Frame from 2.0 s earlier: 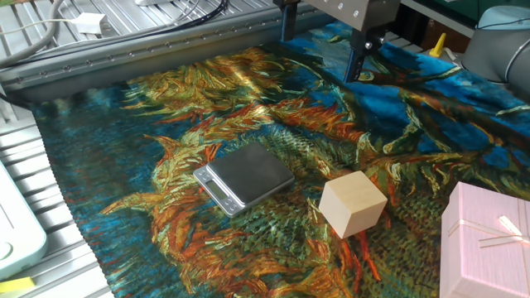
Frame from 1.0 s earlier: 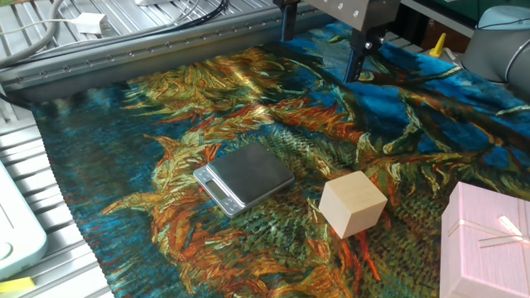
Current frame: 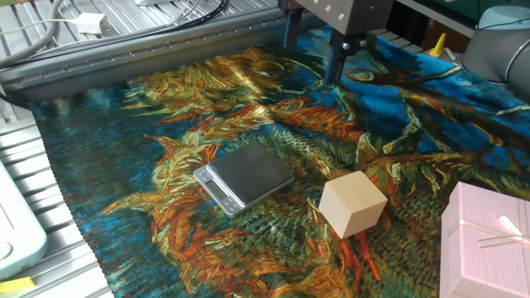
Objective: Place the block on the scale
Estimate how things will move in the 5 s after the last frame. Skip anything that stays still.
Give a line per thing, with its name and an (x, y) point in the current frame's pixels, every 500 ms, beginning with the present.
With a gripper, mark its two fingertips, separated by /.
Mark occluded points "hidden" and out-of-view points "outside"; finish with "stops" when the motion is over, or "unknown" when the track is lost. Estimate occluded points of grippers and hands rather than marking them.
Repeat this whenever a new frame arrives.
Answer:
gripper: (312, 55)/(309, 53) (304, 51)/(300, 48) (304, 52)/(300, 50) (315, 59)/(312, 57) (315, 69)/(305, 60) (319, 89)/(296, 69) (357, 118)/(315, 88) (375, 130)/(334, 97) (388, 146)/(334, 101) stops

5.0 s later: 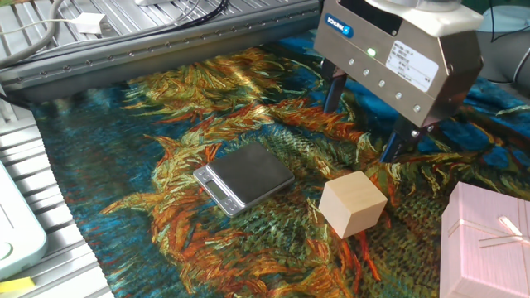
gripper: (389, 148)/(334, 102) (390, 148)/(334, 102) (390, 148)/(334, 102) (393, 144)/(336, 99) (417, 141)/(354, 101) (434, 144)/(366, 107) (430, 142)/(364, 104) (429, 170)/(348, 120) (393, 198)/(343, 152) (371, 210)/(336, 160) (381, 222)/(331, 162)

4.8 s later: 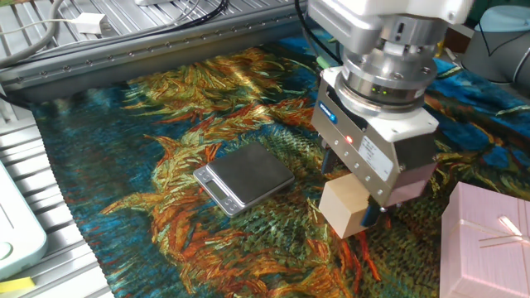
wooden block: (353, 204) (353, 204) (353, 204) (353, 204) (353, 204) (353, 204) (353, 204) (352, 203) (347, 197) (343, 191) (340, 190)
gripper: (372, 214)/(334, 166) (382, 220)/(330, 163) (381, 219)/(330, 164) (380, 224)/(330, 169) (364, 219)/(335, 185) (364, 222)/(336, 188) (365, 223)/(336, 189) (349, 202)/(347, 199) (349, 195)/(347, 191) (348, 186)/(345, 182) (342, 175)/(339, 172)

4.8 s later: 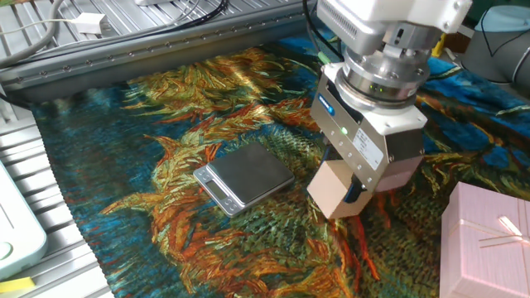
wooden block: (340, 188) (339, 193) (338, 199) stops
gripper: (344, 177)/(342, 174) (337, 178)/(334, 174) (332, 184)/(329, 180) (345, 209)/(320, 178) (350, 212)/(320, 180) (360, 209)/(327, 179) (365, 206)/(336, 174) (359, 211)/(331, 179) (354, 209)/(336, 187) (346, 198)/(343, 194) (345, 196)/(343, 192)

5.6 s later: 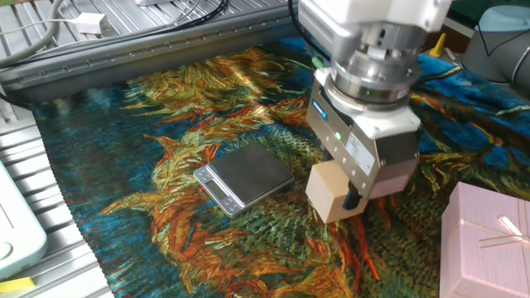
wooden block: (337, 190) (330, 178) (316, 157) (301, 142) (286, 135) (275, 131) (272, 133) (273, 134) (273, 136) (270, 139) (265, 138)
gripper: (345, 185)/(343, 182) (338, 172)/(335, 169) (323, 151)/(320, 148) (305, 135)/(302, 132) (284, 124)/(281, 121) (275, 126)/(272, 123) (270, 128)/(269, 125) (276, 128)/(275, 125) (274, 128)/(273, 125) (272, 134)/(271, 131) (266, 133)/(265, 130)

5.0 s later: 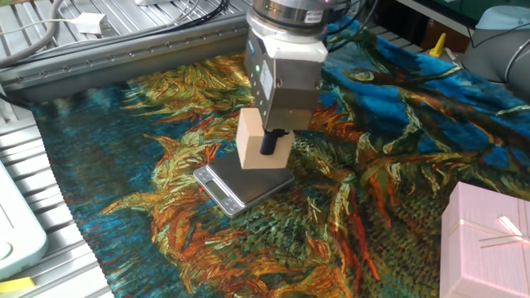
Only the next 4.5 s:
wooden block: (265, 138) (249, 133) (239, 129) (233, 127) (237, 129) (243, 136) (243, 141) (242, 147) (240, 155) (239, 156)
gripper: (265, 133)/(264, 130) (249, 129)/(248, 125) (236, 123)/(235, 120) (232, 120)/(230, 117) (239, 126)/(236, 123) (246, 132)/(244, 129) (246, 137)/(243, 134) (244, 142)/(242, 139) (243, 150)/(240, 147) (241, 152)/(239, 150)

